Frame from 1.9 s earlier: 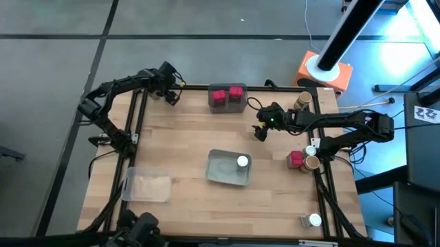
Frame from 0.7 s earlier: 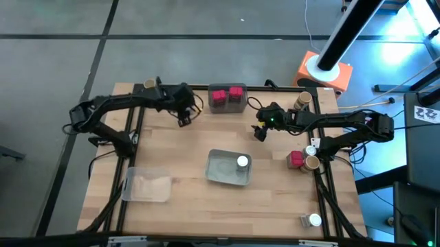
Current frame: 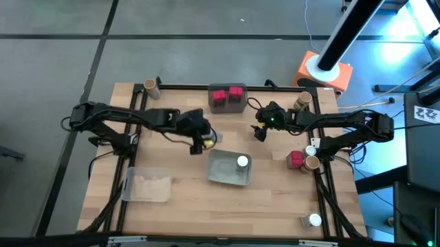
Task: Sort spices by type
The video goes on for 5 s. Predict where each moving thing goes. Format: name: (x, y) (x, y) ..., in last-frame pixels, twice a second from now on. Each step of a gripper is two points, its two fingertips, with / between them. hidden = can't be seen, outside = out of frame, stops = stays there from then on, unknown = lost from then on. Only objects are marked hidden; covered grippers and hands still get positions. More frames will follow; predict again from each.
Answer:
white-lidded spice jar: (214, 137) (223, 150) (216, 158) hidden hidden hidden hidden hidden (217, 156) stops
robot's left gripper: (212, 130)/(211, 138) (221, 146)/(221, 155) (218, 154)/(218, 164) (217, 152)/(217, 161) (217, 151)/(217, 160) (217, 148)/(217, 160) (209, 133)/(210, 145) (179, 104)/(184, 115) (171, 84)/(180, 96) (150, 66)/(165, 78) (150, 68)/(165, 79)

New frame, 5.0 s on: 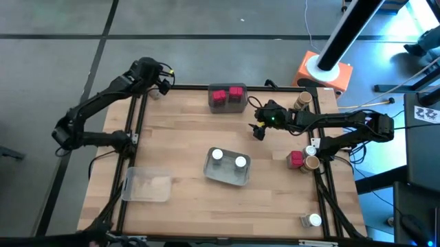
wooden-lidded spice jar: (152, 89) (152, 89) (152, 89) (152, 89) (152, 90) (158, 94) (160, 96) (161, 96) (162, 97) (162, 97) hidden
robot's left gripper: (150, 68)/(165, 79) (153, 75)/(167, 84) (147, 77)/(160, 85) (146, 77)/(156, 87) (146, 82)/(156, 93) (155, 86)/(164, 96) (154, 83)/(165, 93) (154, 86)/(165, 95) (156, 94)/(166, 101) (162, 96)/(169, 103) (174, 104)/(180, 113)

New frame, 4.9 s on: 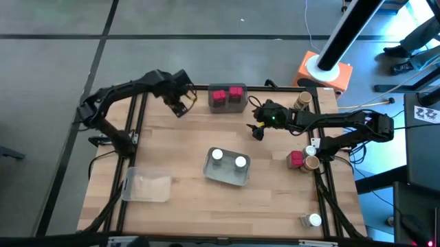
robot's left gripper: (172, 100)/(179, 109) (176, 125)/(181, 135) (166, 156)/(171, 167) (152, 170)/(160, 180) (150, 173)/(158, 182) (153, 175)/(160, 184) (152, 173)/(162, 184) (154, 166)/(162, 179) (177, 132)/(184, 146) (198, 107)/(202, 121) (202, 106)/(205, 120)
robot's right gripper: (247, 124)/(253, 112) (247, 124)/(252, 111) (247, 124)/(252, 111) (247, 124)/(252, 111) (247, 124)/(252, 111) (247, 124)/(252, 111) (247, 124)/(252, 111) (247, 124)/(252, 111) (247, 124)/(253, 112) (258, 111)/(267, 99) (280, 98)/(291, 88)

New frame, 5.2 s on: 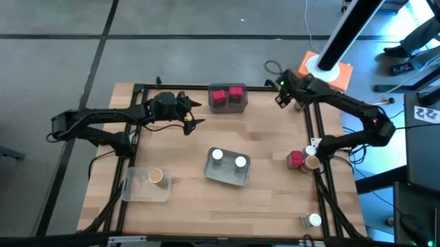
wooden-lidded spice jar: (302, 102) (302, 102) (302, 102) (302, 102) (302, 102) (296, 103) (291, 105) stops
robot's right gripper: (287, 93)/(299, 85) (291, 94)/(304, 88) (296, 98)/(309, 90) (297, 99)/(308, 92) (297, 103)/(306, 96) (289, 106)/(297, 98) (285, 101)/(294, 93) (291, 103)/(300, 96) stops

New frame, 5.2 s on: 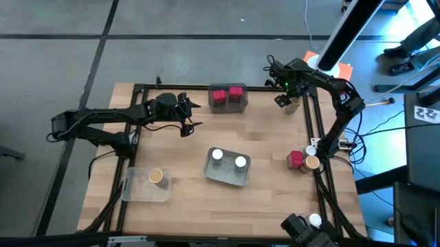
wooden-lidded spice jar: (292, 105) (292, 105) (291, 106) (291, 107) (288, 107) (285, 108) hidden hidden hidden (191, 167) (197, 187)
robot's left gripper: (201, 108)/(203, 122) (201, 108)/(203, 122) (201, 108)/(202, 123) (200, 109)/(202, 123) (200, 109)/(203, 123) (199, 116)/(201, 130) (183, 123)/(186, 137) (173, 130)/(177, 144) (169, 138)/(172, 151) stops
robot's right gripper: (291, 103)/(300, 96) (290, 104)/(302, 95) (289, 108)/(300, 100) (286, 111)/(297, 104) (285, 109)/(294, 103) (274, 108)/(282, 100) (254, 106)/(260, 97) (224, 120)/(229, 109) (203, 148)/(205, 135) (193, 172)/(194, 159) (199, 190)/(199, 176)

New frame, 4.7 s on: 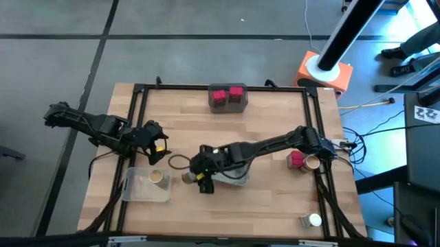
wooden-lidded spice jar: (191, 176) (201, 195) (203, 195) hidden hidden hidden (210, 190) stops
robot's left gripper: (168, 138)/(171, 151) (168, 138)/(171, 151) (168, 138)/(172, 151) (168, 138)/(171, 151) (168, 138)/(171, 151) (172, 138)/(174, 152) (181, 146)/(180, 161) (199, 179)/(193, 195) (216, 186)/(212, 203) (216, 185)/(213, 202) (215, 188)/(210, 207)
robot's right gripper: (194, 180)/(195, 167) (204, 198)/(203, 185) (206, 199)/(207, 185) (217, 195)/(218, 182) (216, 197)/(217, 180) (224, 196)/(224, 180) (231, 191)/(233, 174) (244, 194)/(248, 178) (254, 215)/(261, 200) (251, 221)/(259, 206) (251, 219)/(258, 204)

